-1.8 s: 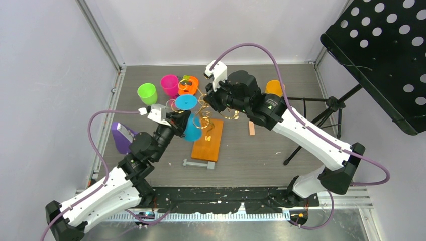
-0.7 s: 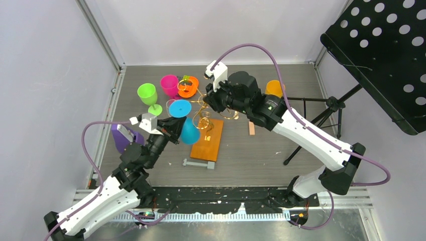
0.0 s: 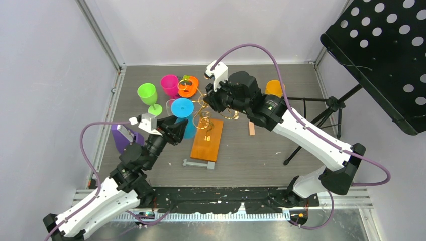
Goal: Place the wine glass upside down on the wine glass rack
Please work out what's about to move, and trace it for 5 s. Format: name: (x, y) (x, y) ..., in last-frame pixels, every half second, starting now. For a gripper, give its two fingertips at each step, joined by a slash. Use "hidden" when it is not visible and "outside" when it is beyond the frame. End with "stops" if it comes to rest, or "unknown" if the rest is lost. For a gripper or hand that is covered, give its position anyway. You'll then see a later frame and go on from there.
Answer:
yellow wine glass: (272, 96) (272, 96) (272, 96) (272, 96) (274, 91) (277, 79) (275, 68) (238, 67) (208, 80) (201, 88) (199, 95)
robot's left gripper: (179, 115)/(187, 119) (170, 120)/(183, 125) (170, 127)/(182, 131) (169, 132)/(182, 135) (170, 134)/(182, 137) (170, 134)/(181, 137) (162, 134)/(174, 138) (140, 108)/(155, 117) (154, 93)/(174, 104) (159, 89)/(177, 99) (170, 92)/(173, 94)
robot's right gripper: (206, 98)/(208, 96) (205, 101)/(215, 92) (229, 72)/(246, 64) (261, 83)/(275, 82) (263, 90)/(272, 90) (267, 91)/(267, 91) (279, 61)/(280, 61) (248, 53)/(248, 53) (205, 90)/(205, 89) (198, 100)/(198, 100) (198, 108)/(198, 108)

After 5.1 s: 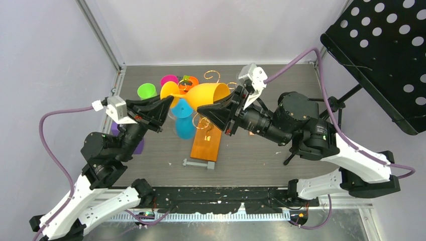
yellow wine glass: (198, 96) (197, 100) (205, 114) (212, 129) (219, 142) (222, 142) (228, 141) (253, 125) (257, 119) (255, 119) (251, 120)
robot's left gripper: (171, 92)/(173, 94) (168, 90)/(169, 90) (185, 106)/(186, 107) (200, 115)/(201, 116) (200, 112)/(200, 114) (203, 115)/(204, 116) (195, 104)/(203, 122) (192, 81)/(208, 97) (204, 89)/(217, 99) (206, 92)/(213, 97) (207, 93)/(212, 96)
robot's right gripper: (198, 109)/(198, 108) (219, 117)/(226, 105) (259, 100)/(274, 84) (203, 127)/(214, 113) (208, 134)/(213, 126) (204, 132)/(208, 127) (210, 129)/(211, 127) (249, 107)/(251, 106) (253, 102)/(254, 101) (251, 103)/(253, 102) (248, 104)/(249, 103)

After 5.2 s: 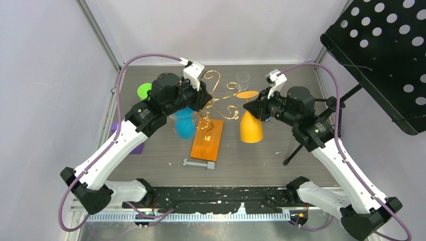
yellow wine glass: (250, 120) (244, 119) (239, 118) (235, 118) (231, 119) (230, 124) (230, 129) (234, 126) (236, 125) stops
robot's right gripper: (246, 105)/(247, 104) (241, 106)/(242, 105) (235, 104)/(236, 103) (230, 109)/(231, 107) (226, 111)/(226, 110) (224, 118)/(225, 117) (224, 124)/(224, 123) (231, 119)/(231, 118) (230, 114)/(232, 110) (235, 120)/(244, 105) (241, 128)/(253, 110)

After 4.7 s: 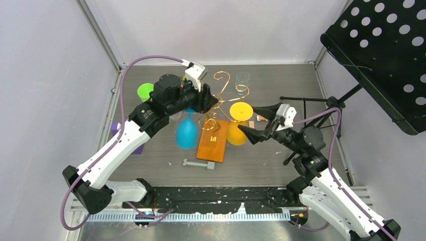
blue wine glass: (188, 126) (190, 120) stops
green wine glass: (150, 99) (150, 99) (150, 99) (150, 99) (150, 99) (150, 99) (150, 98) (151, 97) (154, 89) (156, 81) (174, 82)
robot's left gripper: (210, 94)/(217, 99) (207, 92)/(217, 98) (198, 85)/(210, 94) (145, 75)/(161, 76) (137, 96)/(149, 90) (132, 100)/(142, 93) (135, 97)/(141, 93) (138, 98)/(138, 98) (112, 84)/(113, 84) (111, 77)/(112, 76) (161, 83)/(162, 83)
robot's right gripper: (239, 124)/(250, 107) (241, 128)/(253, 111) (242, 129)/(254, 111) (246, 129)/(260, 112) (247, 130)/(261, 113) (247, 130)/(260, 114) (247, 130)/(260, 114) (247, 130)/(260, 114) (258, 119)/(275, 106) (272, 99)/(291, 89) (239, 89)/(253, 82)

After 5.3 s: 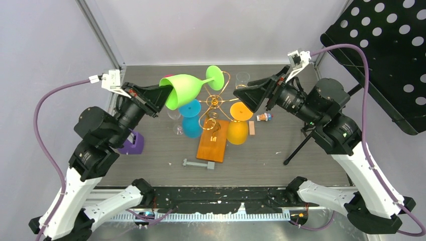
green wine glass: (190, 88) (200, 92) (215, 102) (234, 116) (211, 140) (199, 142) (199, 145) (193, 144) (175, 143) (165, 147) (175, 150)
robot's left gripper: (172, 84)/(173, 84) (183, 87)/(184, 87) (185, 89)/(194, 93) (172, 101)/(178, 109) (197, 114)/(202, 123) (205, 126)/(208, 135) (209, 130)/(210, 132) (210, 131)/(210, 132) (175, 128)/(175, 129) (168, 130)/(169, 130) (184, 134)/(184, 135)
robot's right gripper: (235, 90)/(248, 83) (228, 82)/(235, 80) (241, 78)/(241, 78) (259, 88)/(260, 88) (218, 111)/(218, 110) (207, 112)/(207, 112) (204, 118)/(204, 117) (204, 122)/(206, 108) (217, 85)/(232, 69) (212, 90)/(224, 83) (212, 104)/(219, 98)

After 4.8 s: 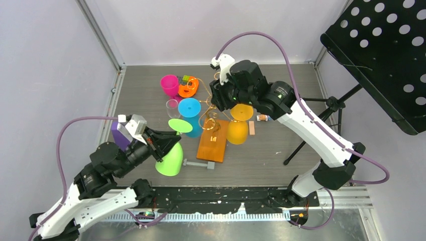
blue wine glass: (191, 118) (191, 118) (191, 118) (190, 117) (190, 117) (188, 115) (188, 114) (185, 112) (185, 114) (187, 114) (190, 108)
green wine glass: (172, 150) (181, 149) (188, 147) (200, 146) (211, 143) (208, 137) (206, 132) (198, 132) (206, 137) (207, 135) (204, 130)
robot's left gripper: (181, 134)/(181, 135) (189, 135)/(190, 136) (195, 132)/(196, 133) (208, 133)/(209, 134) (215, 131)/(215, 132) (210, 125)/(211, 125) (208, 119)/(209, 120) (197, 120)/(198, 120) (208, 128)/(209, 129) (204, 128)/(211, 134) (191, 133)/(202, 142)

